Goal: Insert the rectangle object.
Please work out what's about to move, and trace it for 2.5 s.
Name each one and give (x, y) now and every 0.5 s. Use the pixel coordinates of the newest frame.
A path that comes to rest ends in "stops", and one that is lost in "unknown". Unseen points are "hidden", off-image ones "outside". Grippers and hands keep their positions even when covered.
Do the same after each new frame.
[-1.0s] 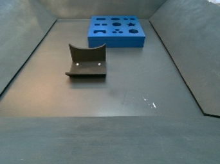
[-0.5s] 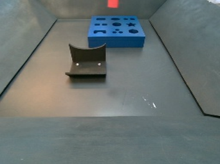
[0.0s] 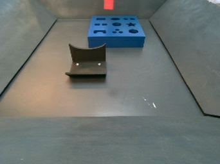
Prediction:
red rectangular block: (109, 4) (105, 8) stops

